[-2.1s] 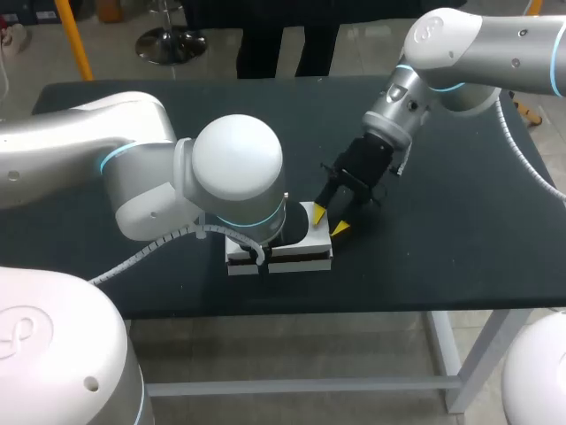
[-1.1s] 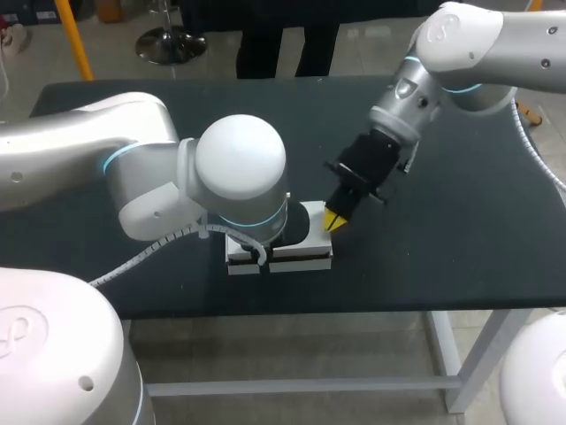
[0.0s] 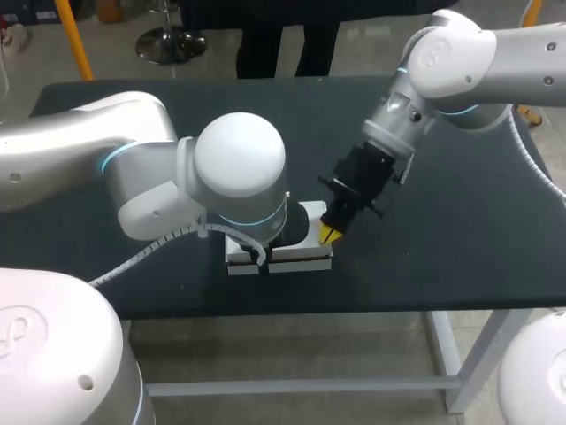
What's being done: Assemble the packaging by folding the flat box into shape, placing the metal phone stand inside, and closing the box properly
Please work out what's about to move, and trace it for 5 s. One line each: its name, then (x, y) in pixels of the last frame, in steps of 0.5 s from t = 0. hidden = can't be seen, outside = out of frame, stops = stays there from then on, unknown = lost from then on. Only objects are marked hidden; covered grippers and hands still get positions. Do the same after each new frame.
robot's left gripper: (262, 246) (261, 247) (258, 239) (234, 234) (234, 241) (235, 246) (240, 243) (240, 247) (243, 244) (251, 254) (251, 251)
robot's right gripper: (328, 239) (327, 241) (327, 241) (325, 241) (325, 242) (325, 248) (324, 242) (328, 250) (329, 233) (357, 206) (389, 202)

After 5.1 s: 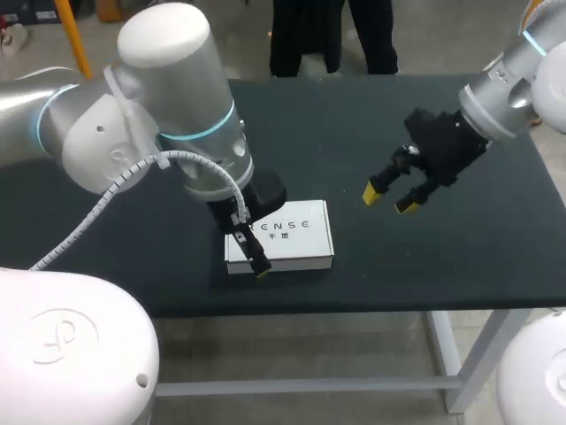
white cardboard box: (279, 237) (279, 237) (279, 237) (279, 237) (279, 237) (279, 232) (276, 219) (273, 205) (271, 188) (269, 171) (264, 153)
robot's left gripper: (251, 251) (270, 260) (274, 282) (279, 295) (283, 281) (281, 266) (283, 251) (280, 233) (274, 207) (272, 193) (266, 175)
robot's right gripper: (389, 202) (419, 190) (440, 175) (439, 177) (449, 180) (454, 182) stops

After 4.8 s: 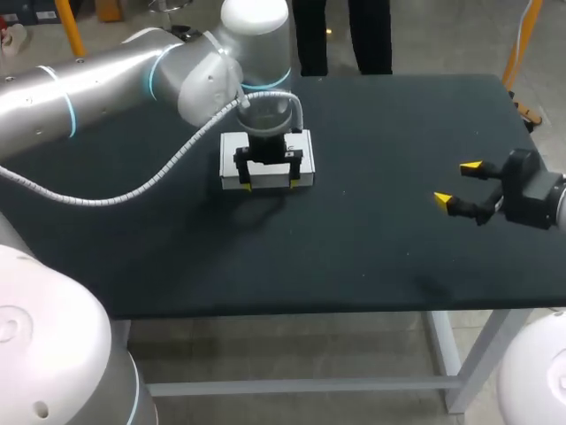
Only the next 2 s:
white cardboard box: (267, 160) (262, 142) (259, 126) (258, 117) (258, 114)
robot's left gripper: (269, 182) (263, 163) (261, 143) (260, 132) (254, 134)

